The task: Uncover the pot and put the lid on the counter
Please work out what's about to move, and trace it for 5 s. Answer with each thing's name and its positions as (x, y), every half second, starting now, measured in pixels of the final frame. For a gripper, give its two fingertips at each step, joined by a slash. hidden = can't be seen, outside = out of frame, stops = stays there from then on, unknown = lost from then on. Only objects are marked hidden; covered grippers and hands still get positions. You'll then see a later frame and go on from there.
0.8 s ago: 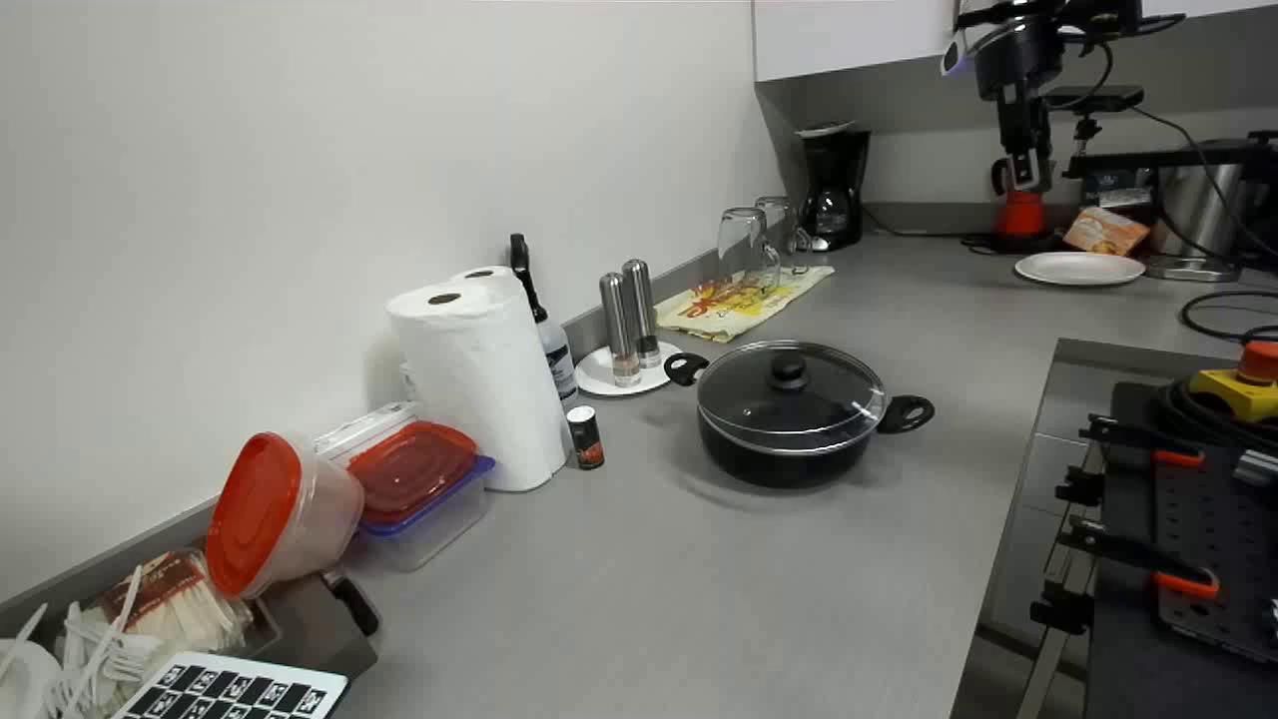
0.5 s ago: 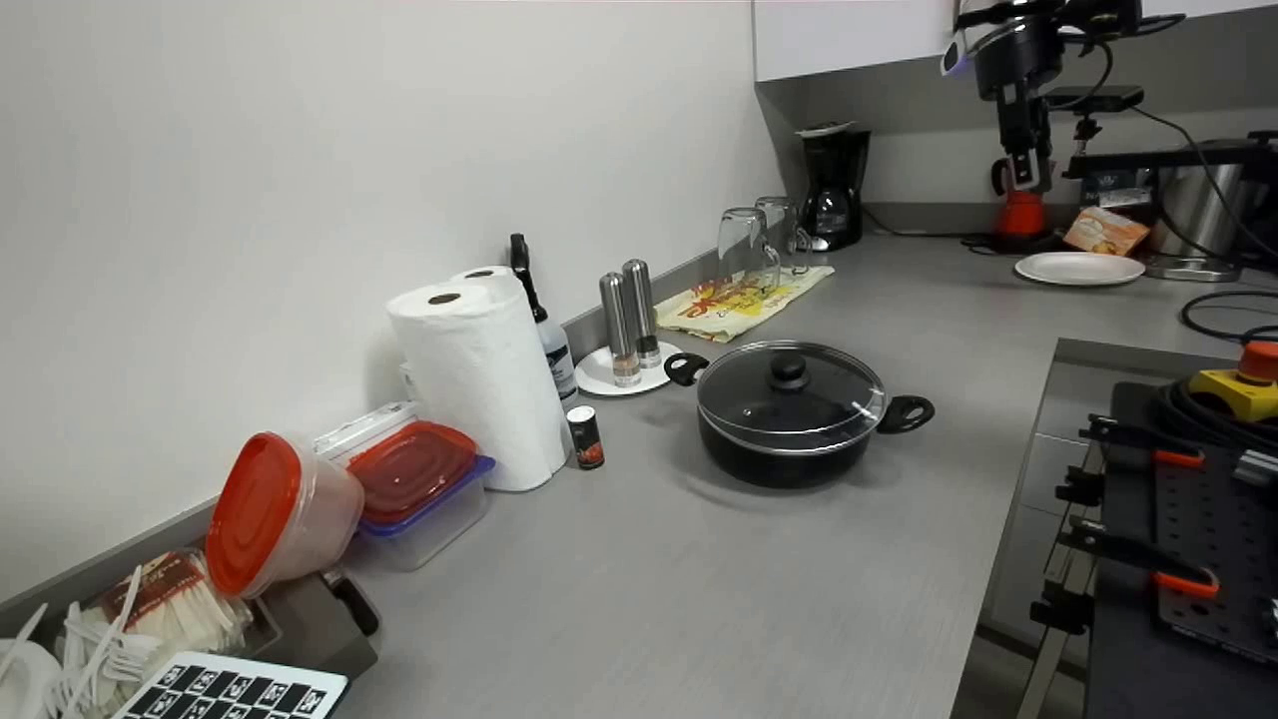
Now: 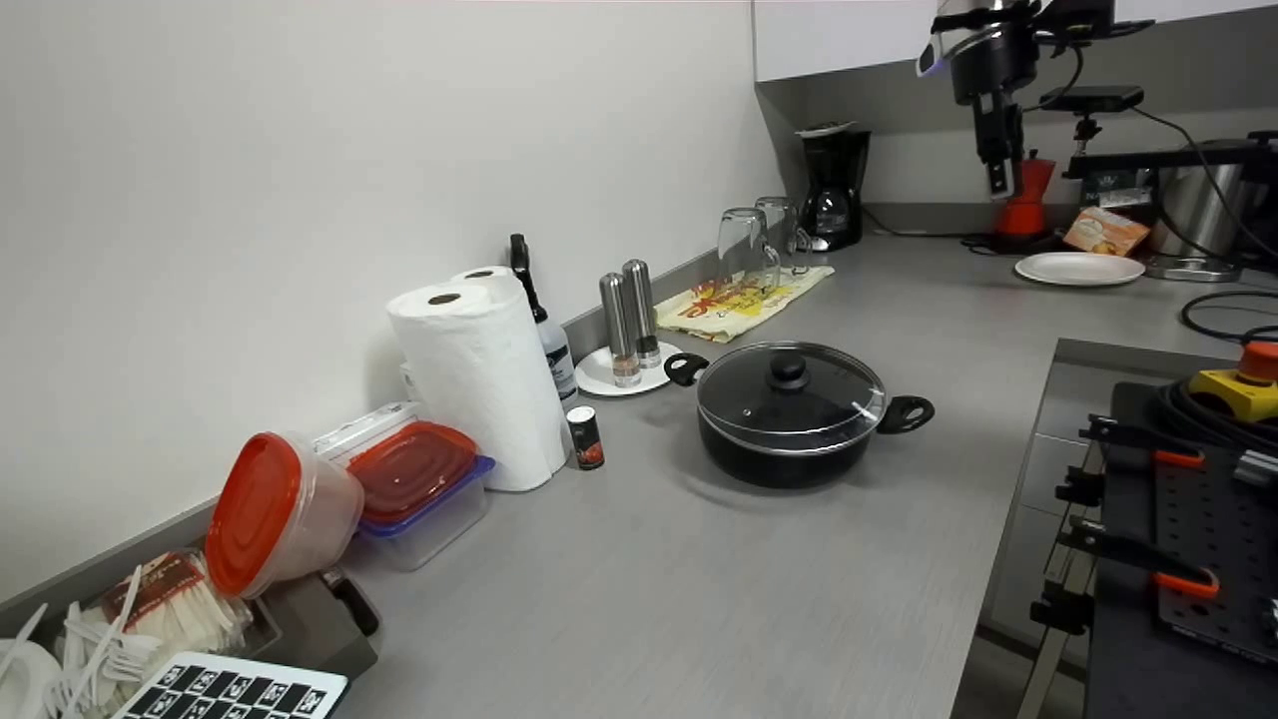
gripper: (1015, 197)/(1004, 200) (905, 223)/(884, 237) (843, 253)/(819, 276) (840, 291)/(827, 330) (816, 300)/(804, 342) (779, 296)/(762, 337) (788, 321)/(771, 362) (796, 337)/(776, 379) (800, 344)/(779, 386) (793, 354)/(781, 376) (792, 352)/(781, 374)

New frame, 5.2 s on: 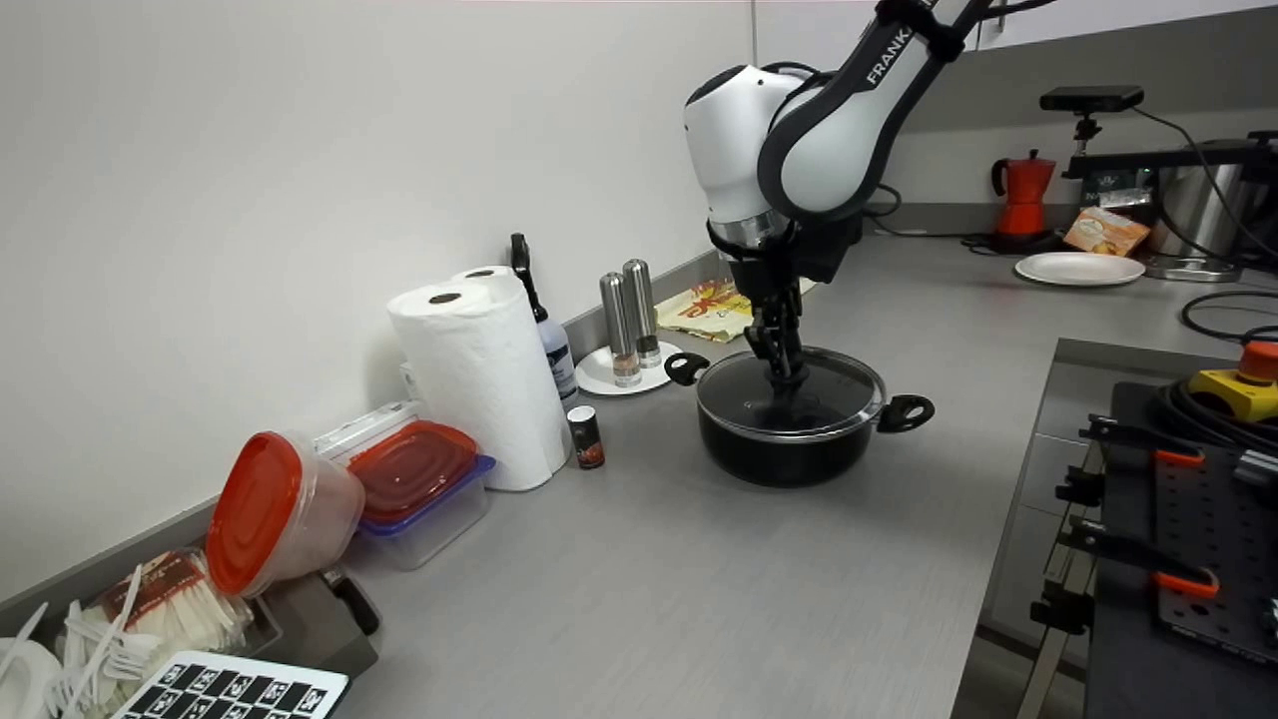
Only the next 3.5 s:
glass lid with black knob: (791, 389) (788, 394) (778, 420) (755, 471) (725, 530) (707, 571) (699, 601) (690, 631)
gripper: (792, 353)/(781, 375) (784, 347)/(775, 369) (775, 370)/(771, 396) (760, 414)/(762, 445) (721, 464)/(723, 501) (702, 526)/(703, 568) (693, 571)/(695, 616) (680, 570)/(681, 618)

